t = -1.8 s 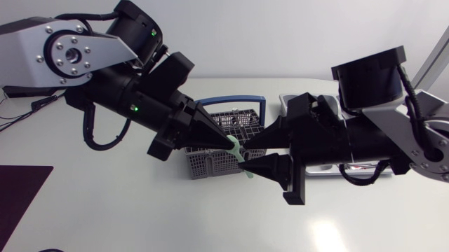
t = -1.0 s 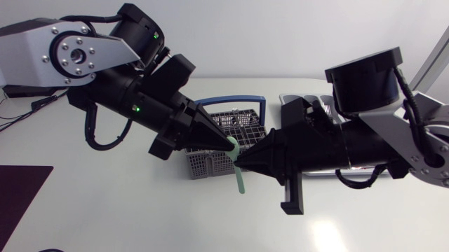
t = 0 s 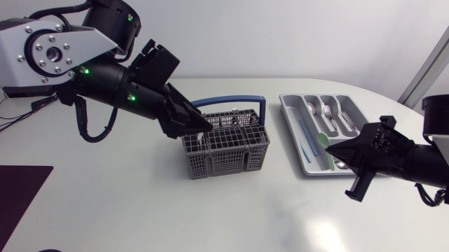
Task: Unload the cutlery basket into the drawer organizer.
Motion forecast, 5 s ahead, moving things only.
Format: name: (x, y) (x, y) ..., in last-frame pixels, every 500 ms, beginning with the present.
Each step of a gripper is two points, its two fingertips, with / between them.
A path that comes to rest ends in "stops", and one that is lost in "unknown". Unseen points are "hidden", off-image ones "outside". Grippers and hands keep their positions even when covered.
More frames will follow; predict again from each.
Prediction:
green plastic spoon: (327, 149) (348, 151) (362, 153) (354, 162) (355, 164) hidden hidden hidden hidden hidden hidden
robot's left gripper: (200, 120)/(215, 139) (195, 124)/(211, 143) (193, 126)/(209, 144) (190, 125)/(206, 143) (186, 122)/(205, 140) (187, 121)/(208, 145) (189, 132)/(209, 156) (193, 131)/(209, 150) (198, 134)/(205, 142) (199, 134)/(202, 136) (199, 125)/(201, 127)
robot's right gripper: (326, 151)/(326, 151) (358, 148)/(358, 148) (361, 155)/(361, 155) (358, 163)/(364, 152) (342, 160)/(355, 140) (313, 165)/(327, 144) (294, 164)/(307, 141) (272, 160)/(286, 136) (267, 159)/(282, 135) stops

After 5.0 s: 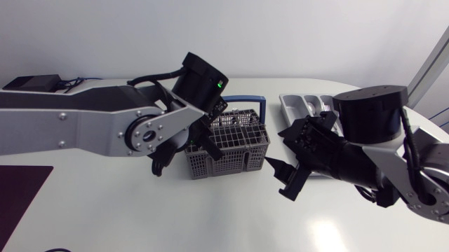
white plastic spoon: hidden hidden (208, 112) (217, 113) (232, 114) (236, 115) (236, 116) (261, 122) (292, 130) (325, 139) (347, 149)
robot's left gripper: (199, 125)/(201, 127) (198, 113)/(201, 116) (189, 84)/(192, 87) (206, 99)/(209, 101) (217, 102)/(220, 104) (221, 104)/(224, 106) (221, 105)/(224, 106) (220, 104)/(227, 108) (197, 70)/(224, 81) (171, 69)/(198, 81) (164, 85)/(191, 97)
robot's right gripper: (265, 160)/(280, 136) (260, 159)/(275, 134) (254, 145)/(274, 120) (245, 132)/(267, 108) (233, 135)/(252, 114) (224, 120)/(238, 105) (226, 119)/(232, 113) (229, 117)/(230, 115) (254, 131)/(255, 130) (317, 140)/(317, 138) (344, 156)/(345, 154)

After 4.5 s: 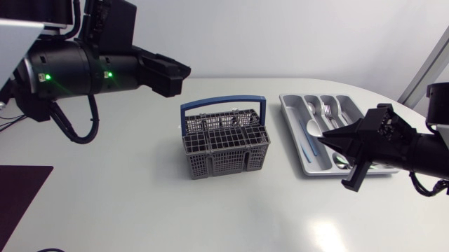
white plastic spoon: (325, 139) (347, 149) (358, 157) (357, 161) stops
gray cutlery basket with blue handle: (225, 139) (225, 139) (225, 139) (225, 139) (225, 139) (225, 139) (225, 139) (219, 136) (211, 131) (206, 129) (206, 129)
robot's left gripper: (171, 69)/(198, 81) (164, 85)/(191, 97) (161, 91)/(187, 103) (158, 101)/(184, 114) (155, 102)/(180, 115) (148, 113)/(173, 125) (159, 133)/(180, 146) (163, 135)/(183, 147) (154, 126)/(173, 136) (157, 124)/(176, 135) (158, 125)/(178, 136)
robot's right gripper: (317, 140)/(317, 138) (344, 156)/(345, 154) (354, 157)/(355, 155) (352, 163)/(352, 161) (352, 168)/(353, 157) (331, 150)/(336, 131) (278, 135)/(288, 119) (263, 140)/(273, 125) (250, 137)/(260, 122) (247, 133)/(258, 119) (255, 129)/(267, 113)

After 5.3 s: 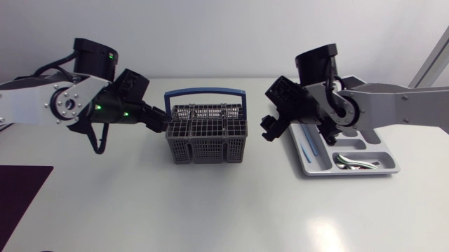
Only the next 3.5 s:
robot's left gripper: (151, 113)/(173, 125) (125, 97)/(153, 110) (101, 101)/(133, 115) (87, 110)/(122, 124) (72, 109)/(111, 124) (61, 118)/(102, 131) (57, 140)/(98, 147) (61, 157)/(99, 159)
robot's right gripper: (263, 122)/(279, 103) (280, 110)/(306, 87) (306, 115)/(337, 93) (319, 126)/(355, 105) (339, 128)/(379, 113) (345, 135)/(388, 121) (352, 146)/(396, 139) (354, 155)/(394, 154)

